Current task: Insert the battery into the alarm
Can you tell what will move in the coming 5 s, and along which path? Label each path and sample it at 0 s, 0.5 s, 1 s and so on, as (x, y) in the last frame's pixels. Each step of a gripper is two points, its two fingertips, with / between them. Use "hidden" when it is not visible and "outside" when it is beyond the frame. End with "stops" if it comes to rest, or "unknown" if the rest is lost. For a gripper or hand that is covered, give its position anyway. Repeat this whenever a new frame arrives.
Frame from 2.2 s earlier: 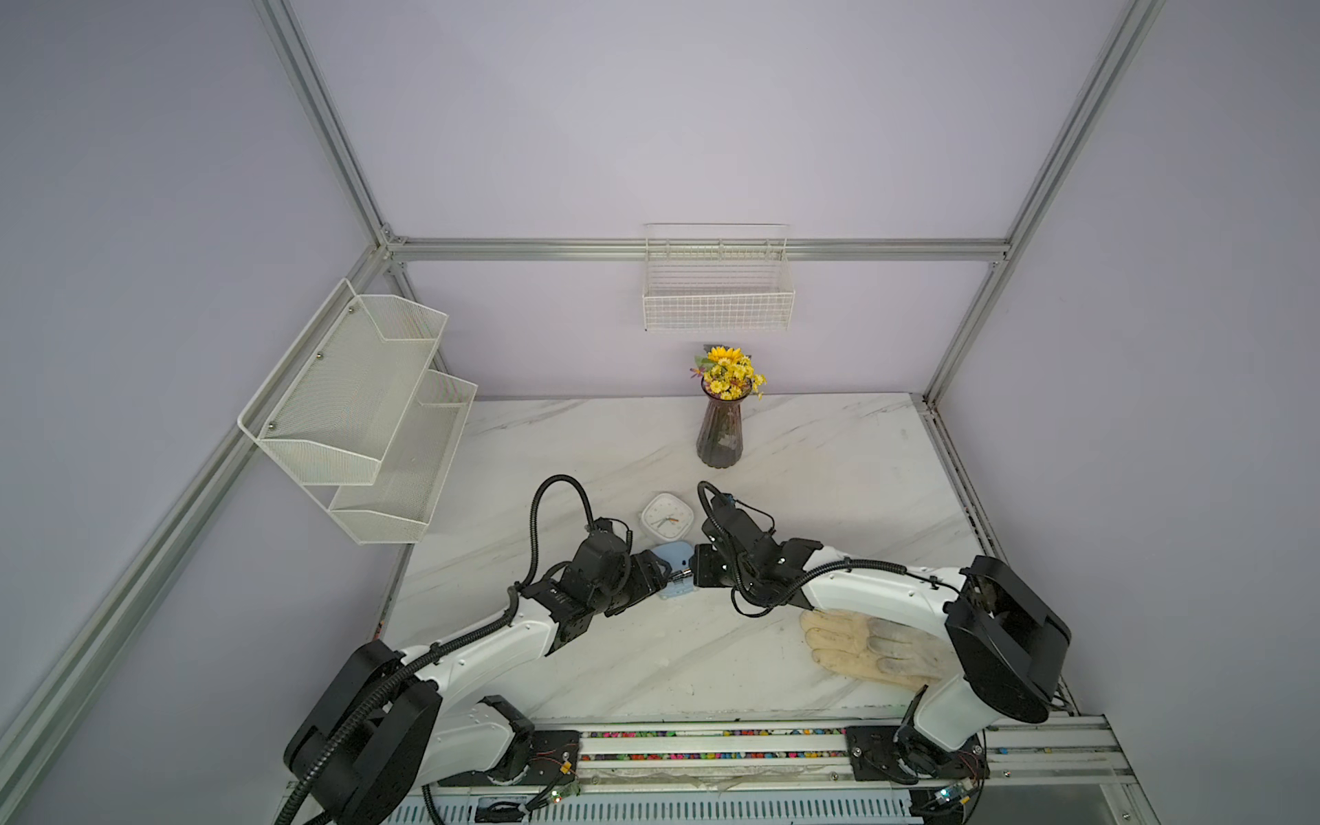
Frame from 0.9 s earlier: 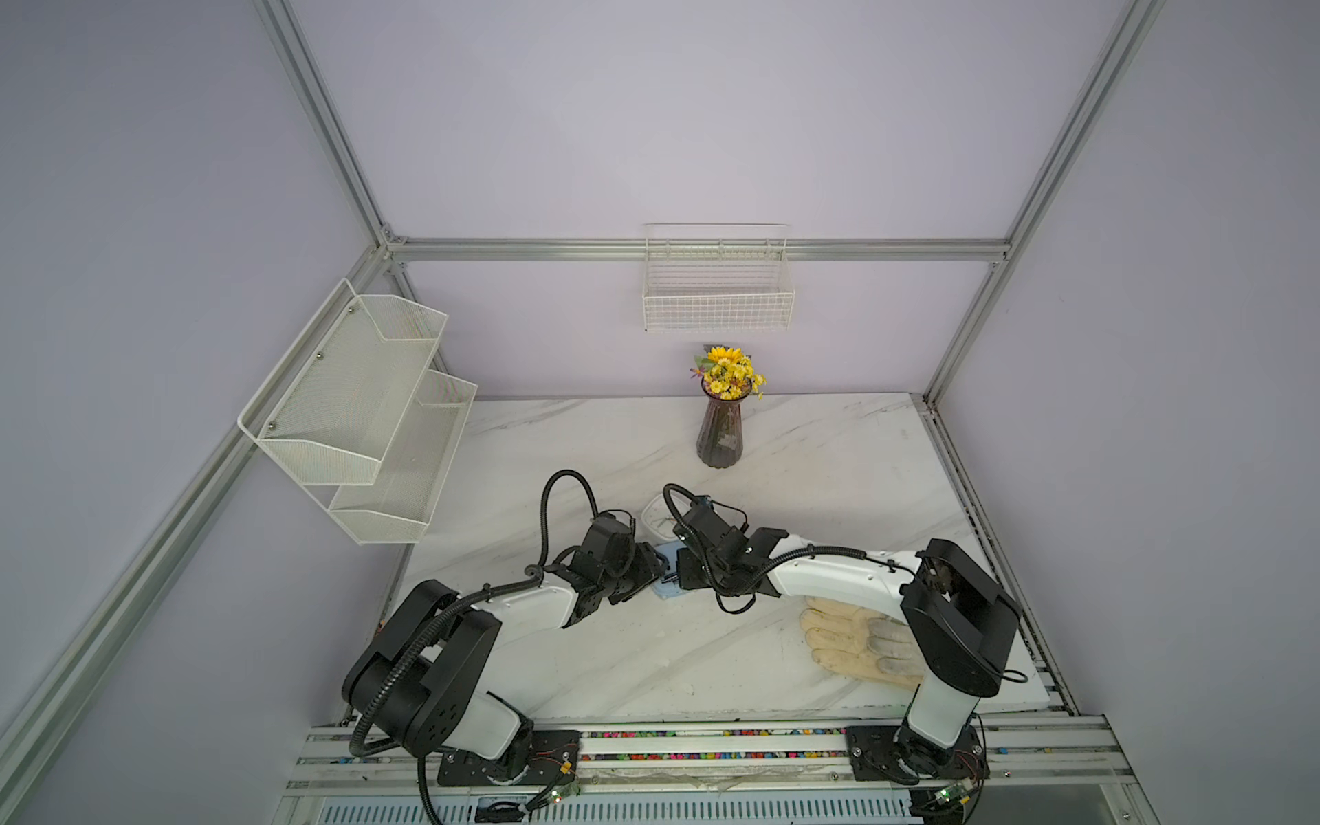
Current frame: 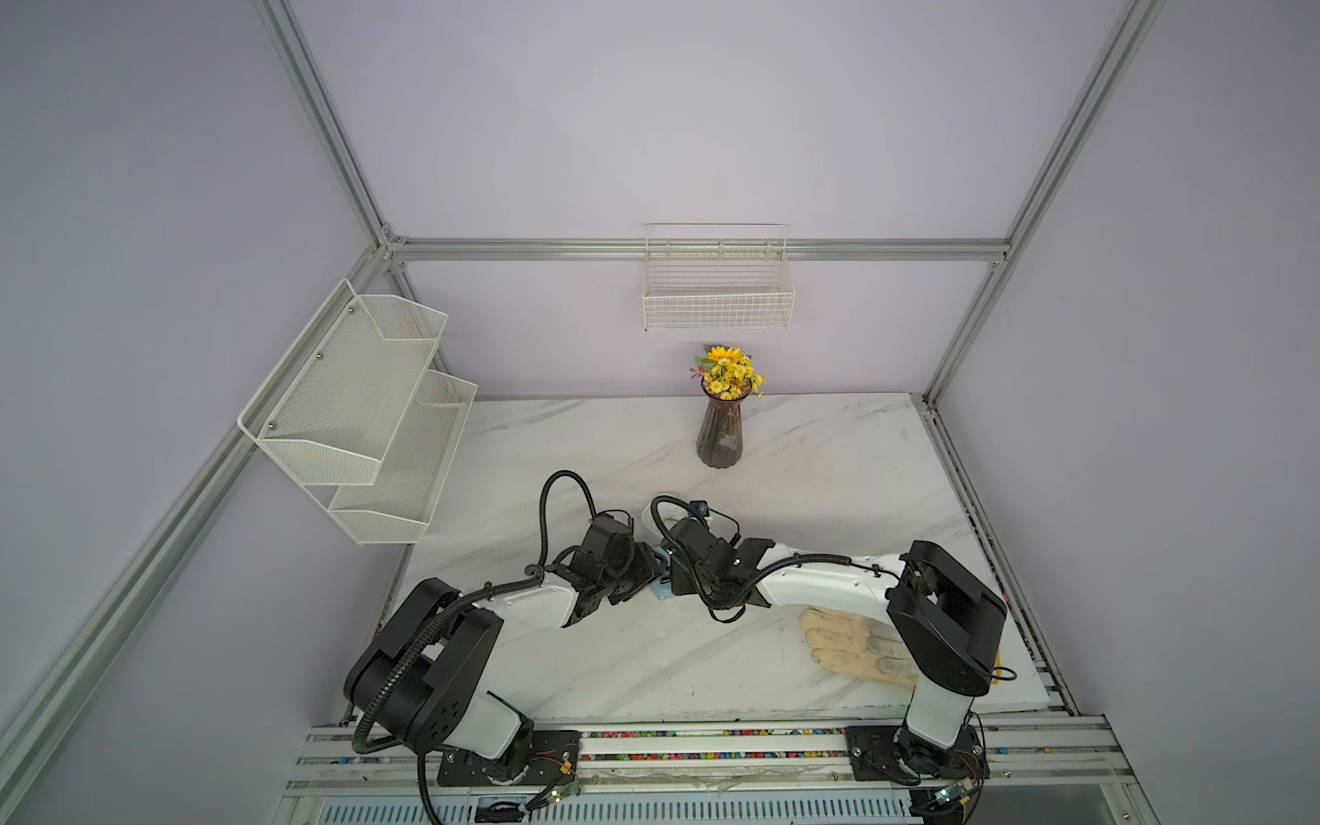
left gripper: (662, 557)/(666, 571) (661, 558)/(665, 573) (661, 546)/(665, 560) (662, 519)/(668, 532) (670, 527)/(676, 539) (674, 541)/(681, 552) (674, 552)/(683, 561) stops
right gripper: (670, 571)/(670, 582) (666, 578)/(668, 588) (667, 585)/(670, 594) (673, 591)/(677, 599) (674, 591)/(679, 599) (690, 579)/(693, 589) (707, 567)/(709, 578) (717, 569)/(719, 580) (721, 574)/(723, 585) (719, 575)/(721, 586) (716, 565)/(718, 575)

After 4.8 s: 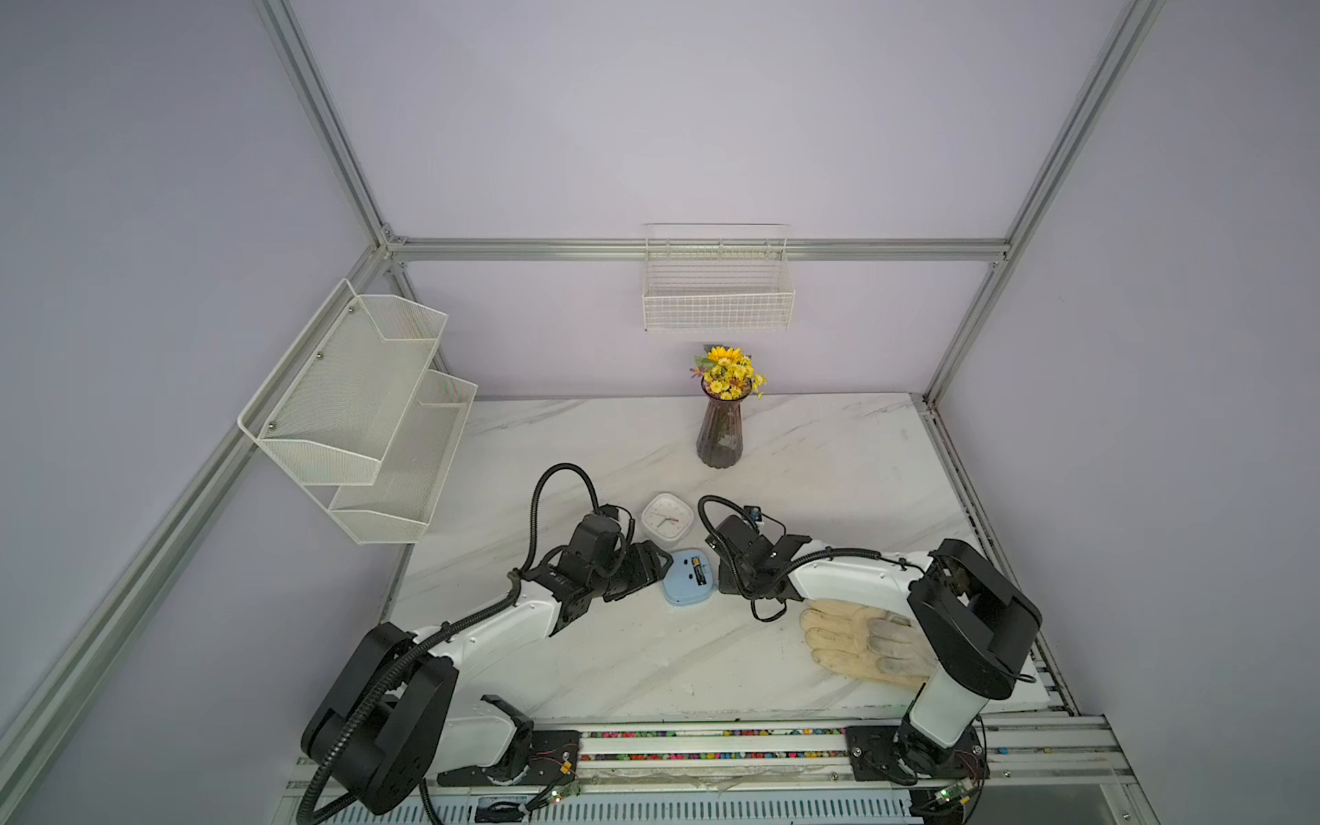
left gripper: (664, 551)/(672, 559) (685, 562)/(692, 572) (698, 566)/(703, 577) (690, 563)/(693, 573) (688, 560)/(690, 568) (679, 555)/(684, 568) (649, 549)/(672, 583) (629, 549)/(673, 588) (630, 550)/(676, 588) (643, 549)/(687, 577) (679, 571)/(691, 571)
right gripper: (718, 575)/(720, 586) (713, 550)/(715, 559) (702, 537)/(704, 546) (689, 542)/(691, 550) (689, 541)/(691, 549) (689, 539)/(691, 548) (688, 524)/(693, 537) (688, 526)/(692, 539) (692, 528)/(695, 540) (695, 528)/(697, 540) (714, 505)/(720, 522)

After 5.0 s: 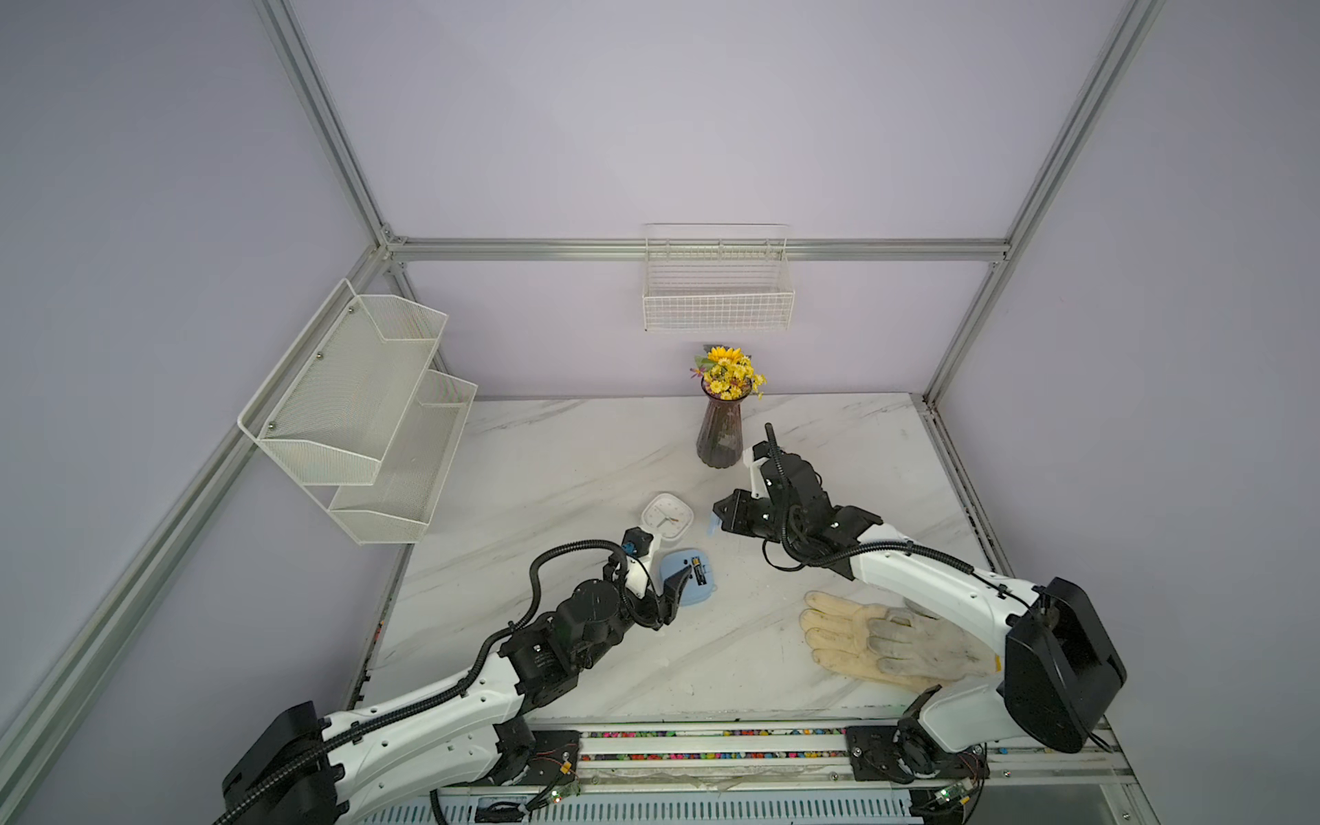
right gripper: (714, 505)/(720, 522) (705, 536)/(709, 542) (698, 545)/(702, 551) (696, 546)/(700, 554) (697, 540)/(702, 552) (699, 544)/(704, 557) (701, 552)/(705, 566) stops

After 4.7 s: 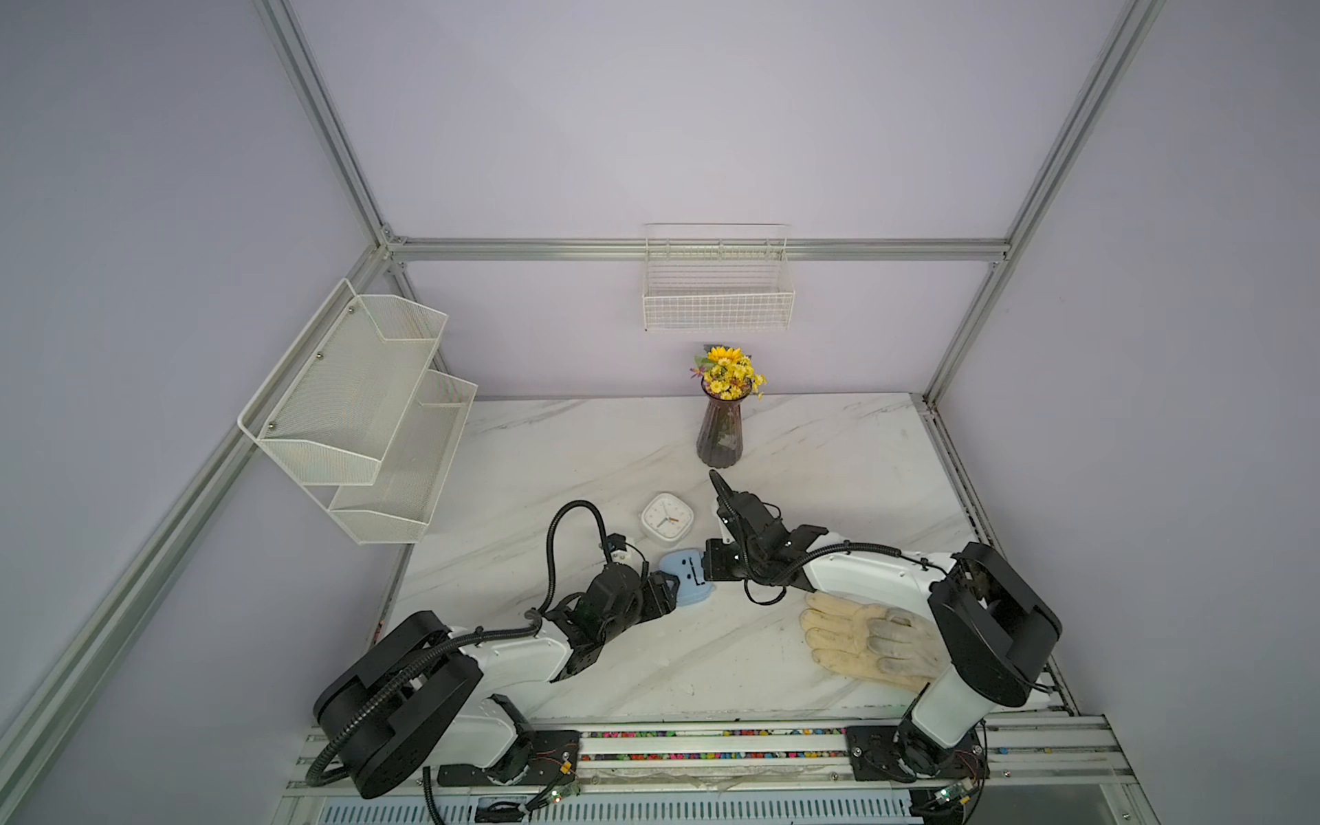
right gripper: (703, 555)/(705, 569) (701, 558)/(703, 571) (699, 561)/(701, 573) (700, 563)/(702, 575) (701, 564)/(703, 577) (702, 566)/(704, 579) (700, 569)/(702, 582) (695, 572)/(697, 587) (689, 576)/(691, 592) stops

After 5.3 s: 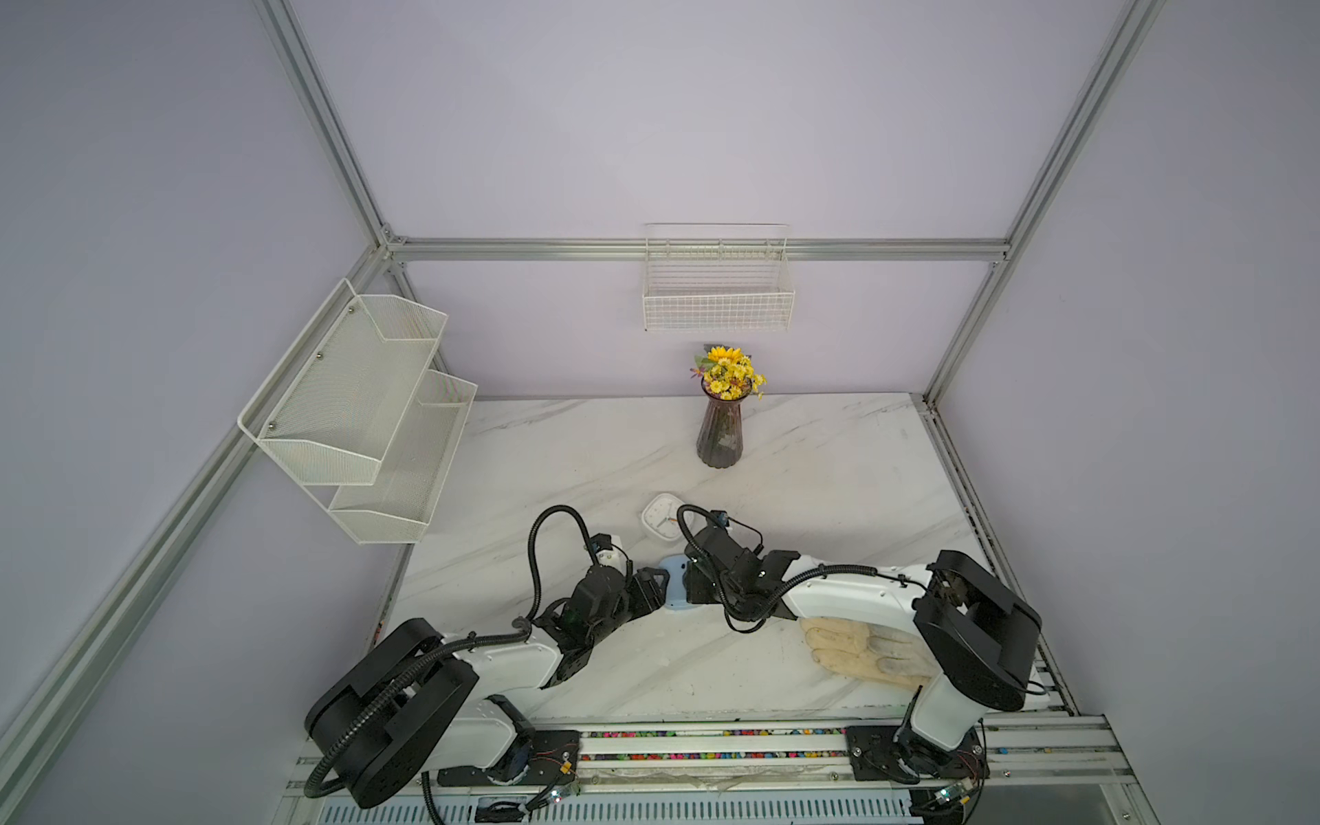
blue alarm clock: (685, 582) (681, 579) (677, 577) (675, 576) (671, 575) (666, 575) hidden hidden (652, 585) stops
left gripper: (664, 569)/(668, 586) (669, 573)/(669, 589) (674, 577)/(669, 595) (676, 579)/(668, 598) (670, 580)/(664, 600) (664, 578)/(659, 599) (659, 572)/(653, 598) (674, 571)/(665, 601) (730, 590)/(718, 617) (769, 611)/(753, 637) (730, 584)/(730, 609)
right gripper: (685, 573)/(687, 590) (684, 572)/(686, 589) (681, 571)/(685, 588) (679, 571)/(685, 588) (676, 573)/(685, 589) (673, 576)/(685, 591) (702, 562)/(712, 585) (740, 542)/(747, 576) (771, 530)/(775, 569) (794, 526)/(797, 567) (817, 509)/(825, 554)

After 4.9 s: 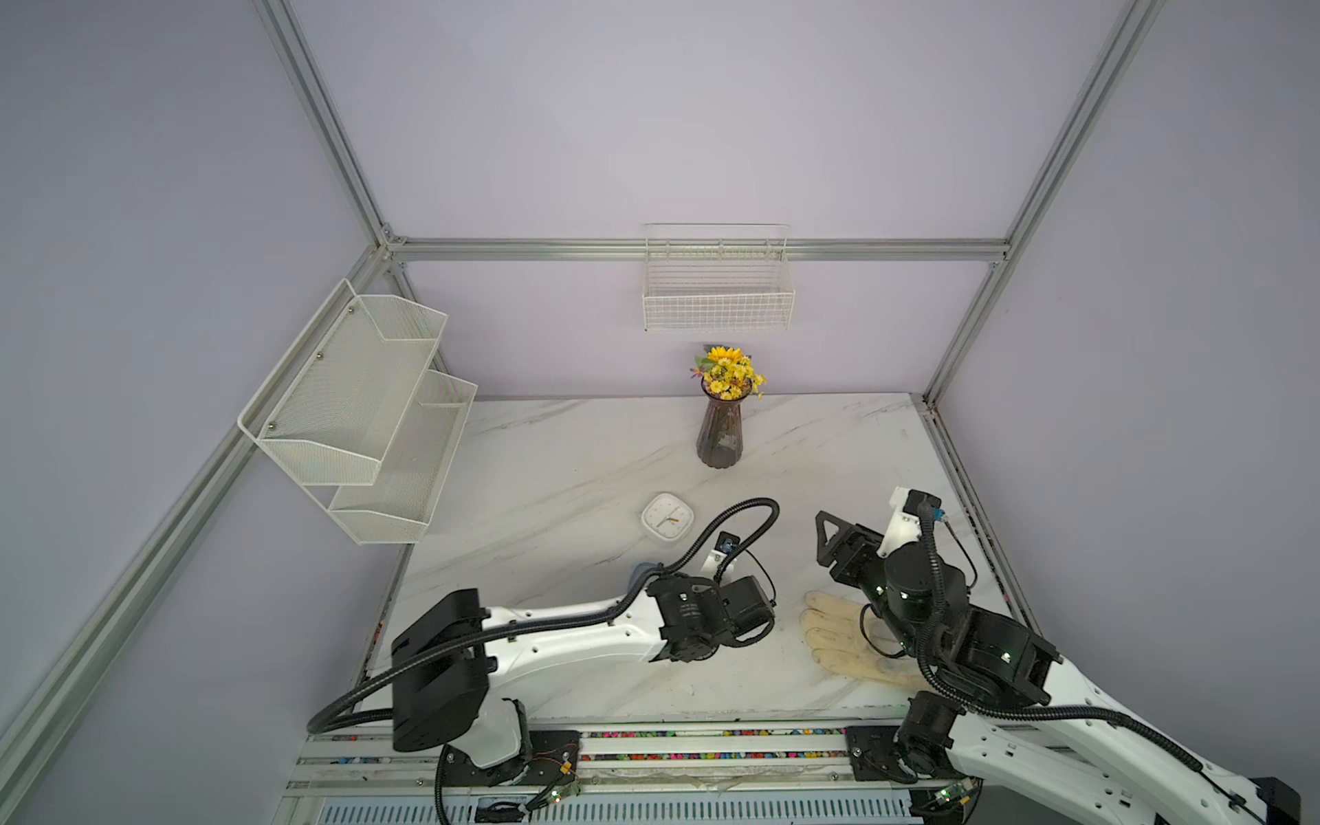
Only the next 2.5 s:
left gripper: (759, 594)/(747, 625) (542, 518)/(623, 501) (476, 522)/(557, 505) (476, 538)/(551, 526) (481, 528)/(551, 515) (485, 518)/(551, 503)
right gripper: (819, 511)/(819, 561) (804, 489)/(866, 505) (852, 466)/(912, 481) (835, 487)/(893, 495) stops

